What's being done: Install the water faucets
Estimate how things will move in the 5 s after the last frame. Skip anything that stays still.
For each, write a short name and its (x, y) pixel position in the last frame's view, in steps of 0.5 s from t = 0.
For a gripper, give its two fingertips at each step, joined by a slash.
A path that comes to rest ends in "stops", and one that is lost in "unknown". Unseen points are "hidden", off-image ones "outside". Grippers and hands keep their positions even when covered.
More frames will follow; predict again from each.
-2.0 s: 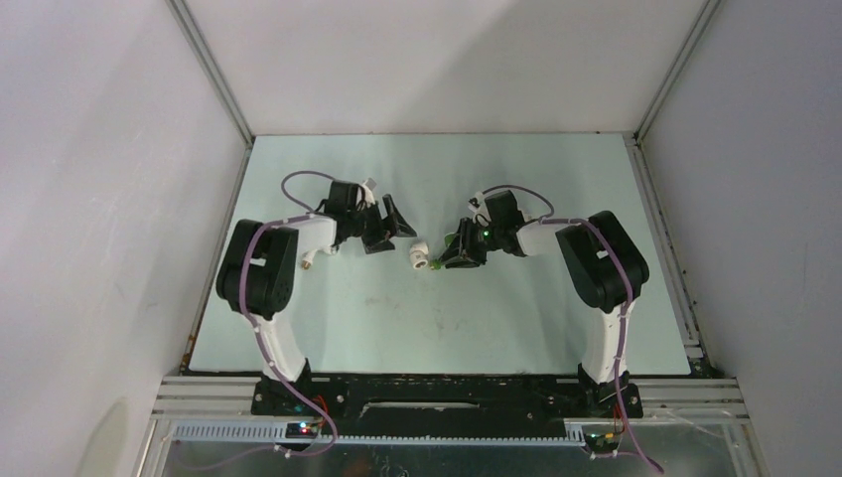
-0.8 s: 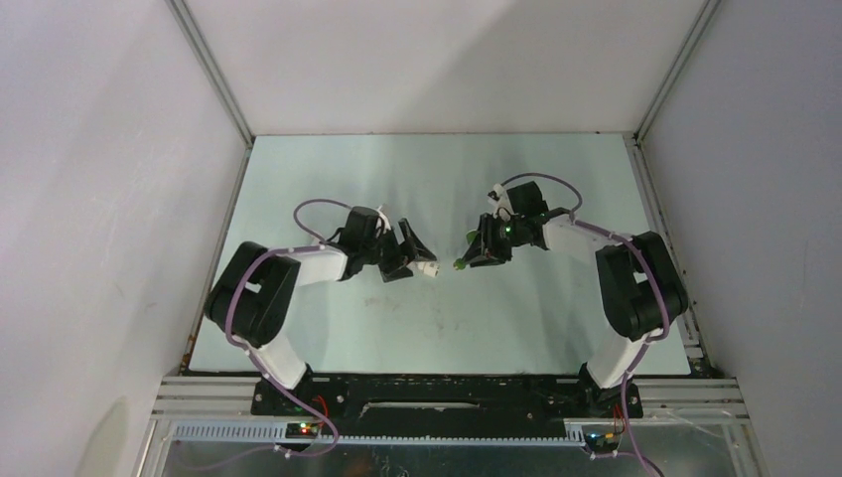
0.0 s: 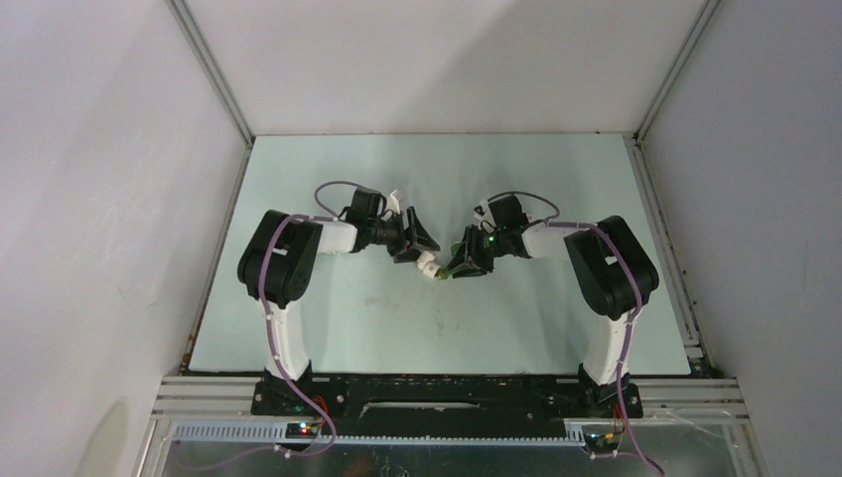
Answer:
green faucet: (457, 261) (458, 259) (459, 257) (459, 257) (458, 255) (455, 254) (453, 254) (456, 252) (468, 235) (463, 207) (455, 181)
white elbow pipe fitting: (429, 265) (430, 269) (429, 275) (426, 278) (425, 277) (424, 275) (424, 274) (427, 271) (416, 248) (402, 230) (389, 215)
robot's left gripper: (426, 258)/(439, 248) (431, 267)/(442, 258) (432, 268)/(440, 261) (403, 261)/(428, 248) (397, 294)/(418, 277) (413, 284)/(427, 264) (420, 275)/(429, 259) (427, 273)/(431, 266) (416, 253)/(423, 248) (386, 218)/(391, 220) (389, 205)/(387, 210)
robot's right gripper: (448, 270)/(453, 273) (448, 268)/(453, 271) (450, 266)/(455, 269) (450, 266)/(455, 269) (449, 267)/(454, 270) (444, 265)/(449, 267) (443, 266)/(448, 269) (444, 267)/(448, 270) (456, 251)/(461, 253) (469, 211)/(473, 207) (445, 200)/(446, 194)

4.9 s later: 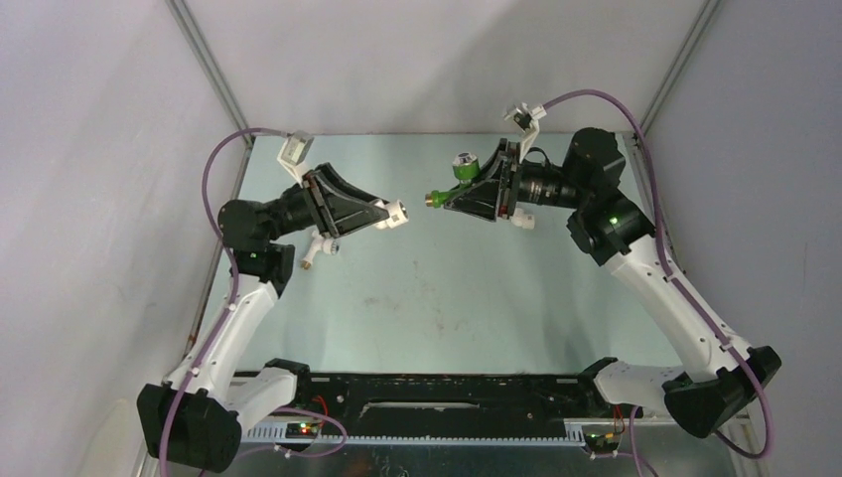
green faucet: (458, 183) (441, 190) (430, 201) (431, 202) (435, 199) (436, 198) (437, 198) (437, 194) (438, 192) (440, 196) (441, 200)
robot's right gripper: (445, 200)/(447, 194) (425, 208)/(426, 201) (420, 220)/(421, 213) (419, 223)/(421, 217) (420, 217)/(422, 213) (421, 212)/(422, 208) (422, 216)/(423, 212) (421, 212)/(422, 211) (424, 207)/(425, 209) (425, 212)/(426, 214) (426, 214)/(427, 218)

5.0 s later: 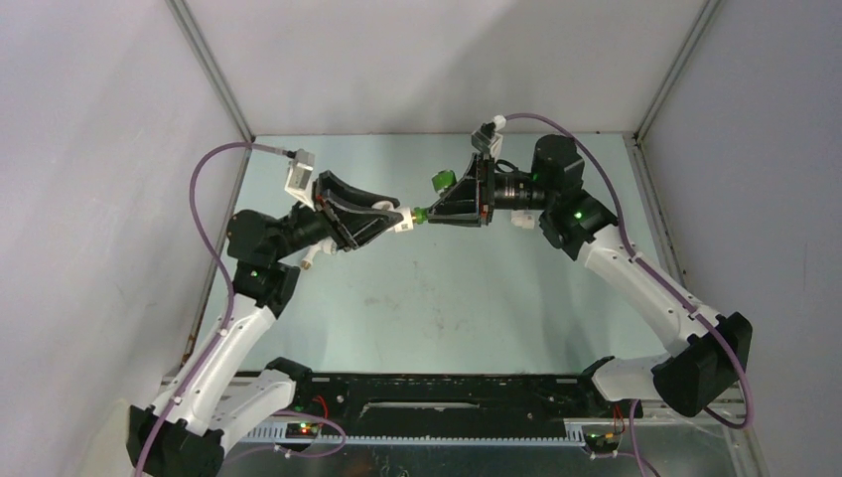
green faucet: (441, 199) (439, 208) (438, 213) (437, 214) (437, 213) (438, 211) (450, 212) (470, 213) (501, 228) (547, 235) (571, 232)
white elbow pipe fitting: (396, 217) (395, 227) (394, 237) (395, 241) (398, 241) (401, 237) hidden hidden (507, 192) (507, 192) hidden
robot's left gripper: (400, 204)/(402, 214) (400, 214)/(404, 228) (401, 229)/(406, 246) (402, 233)/(406, 250) (403, 238)/(404, 250) (405, 232)/(402, 252) (393, 226)/(398, 260) (376, 228)/(403, 266) (395, 238)/(433, 254) (462, 202)/(497, 207) (500, 218)/(524, 213)
robot's right gripper: (426, 214)/(427, 217) (426, 219)/(427, 223) (425, 227)/(426, 231) (424, 227)/(425, 232) (424, 226)/(425, 231) (424, 224)/(425, 229) (429, 221)/(430, 226) (454, 220)/(456, 224) (490, 238)/(495, 241) (534, 246)/(540, 249) (566, 243)/(573, 247)

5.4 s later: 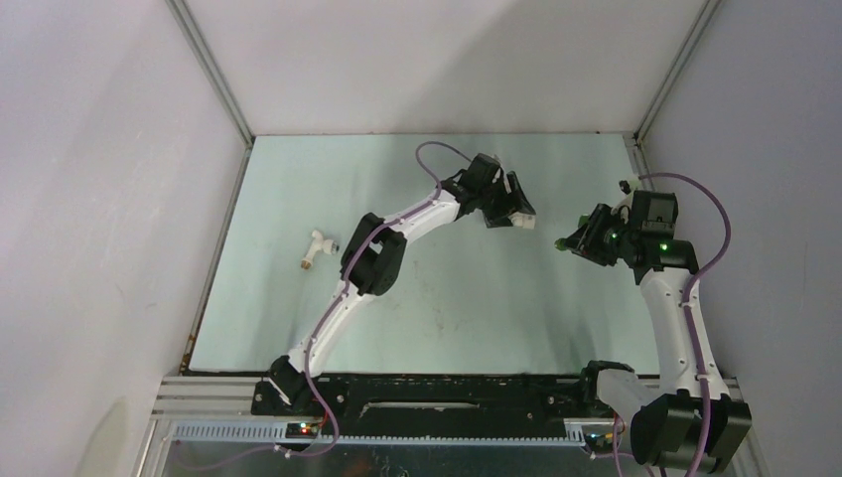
green faucet: (576, 235) (575, 236) (570, 235) (564, 229) (555, 212) (532, 205) (521, 231) (513, 252) (512, 260) stops
white elbow pipe fitting: (522, 219) (525, 218) (521, 221) (520, 215) (519, 215) (516, 219) (498, 256) (485, 280) (484, 275) (485, 268) (492, 258)
robot's left gripper: (512, 222)/(533, 211) (518, 216)/(524, 211) (489, 249)/(489, 249) (480, 233)/(495, 224) (498, 211)/(514, 198) (501, 216)/(510, 208) (460, 262)/(475, 253) (447, 280)/(466, 268) (468, 279)/(482, 266) (477, 269)/(487, 258) (485, 267)/(492, 257)
robot's right gripper: (565, 244)/(572, 248) (564, 245)/(571, 249) (560, 244)/(567, 248) (554, 235)/(560, 239) (549, 211)/(554, 216) (522, 209)/(527, 214) (489, 263)/(495, 267) (510, 257)/(516, 261) (504, 273)/(511, 277) stops

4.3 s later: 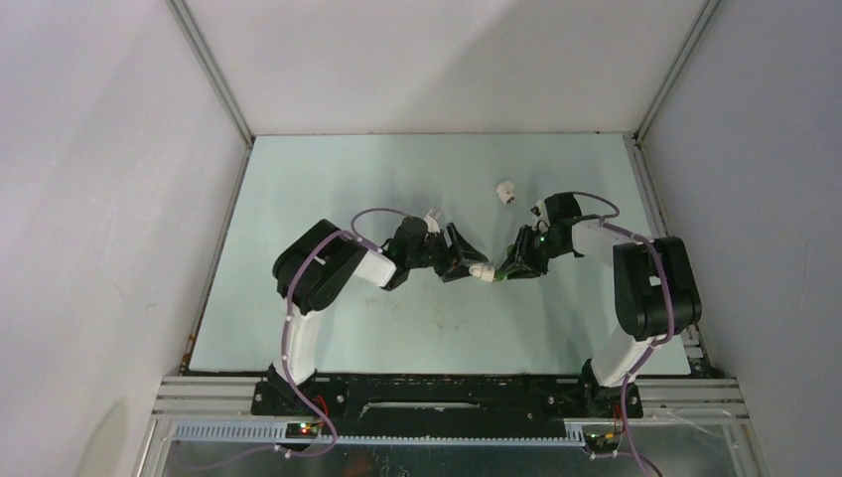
green faucet: (512, 265) (511, 264) (511, 263) (517, 261) (521, 262) (527, 262) (533, 256) (530, 252) stops
white elbow pipe fitting: (483, 271) (490, 262) (496, 253) (496, 254) (499, 255) (501, 258) (500, 258) (500, 259) (500, 262) stops
robot's left gripper: (475, 270)/(487, 258) (482, 268)/(489, 260) (471, 268)/(483, 255) (476, 229)/(496, 223) (494, 253)/(505, 250) (488, 265)/(503, 258) (484, 255)/(496, 243) (496, 256)/(505, 245) (495, 262)/(505, 251) (493, 264)/(505, 258) (500, 270)/(505, 268)
robot's right gripper: (501, 272)/(507, 275) (499, 270)/(505, 274) (504, 269)/(510, 272) (519, 264)/(525, 268) (513, 267)/(519, 272) (517, 267)/(523, 271) (525, 257)/(531, 261) (520, 255)/(525, 259) stops

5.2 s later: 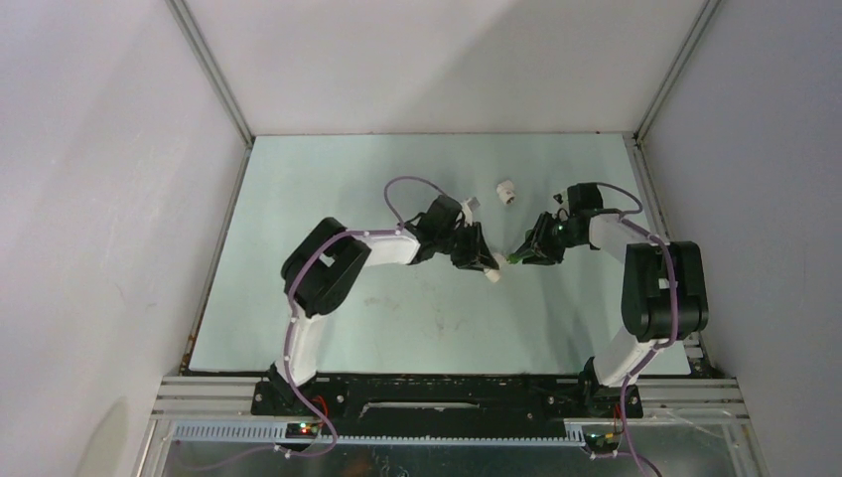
green faucet: (525, 250) (526, 246) (526, 245) (526, 245) (526, 245) (526, 243) (523, 228) (503, 206) (468, 212) (456, 230) (449, 237)
white elbow pipe fitting: (495, 268) (446, 273) hidden (436, 274) (433, 275) hidden (429, 250) (413, 252) (403, 265) (407, 260) (409, 258)
robot's left gripper: (491, 266)/(497, 265) (436, 263)/(443, 267) (419, 269)/(436, 282) (410, 278)/(437, 288) (428, 273)/(447, 280) (422, 274)/(442, 281) (427, 277)/(435, 280) (402, 238)/(409, 244) (403, 269)/(406, 280) (410, 259)/(412, 270) (412, 259)/(413, 270)
robot's right gripper: (517, 255)/(522, 259) (518, 251)/(524, 254) (518, 253)/(524, 256) (518, 254)/(525, 257) (519, 254)/(525, 257) (518, 254)/(524, 257) (517, 251)/(522, 254) (492, 202)/(497, 199) (456, 229)/(458, 221) (443, 255)/(444, 245) (441, 251)/(442, 242)

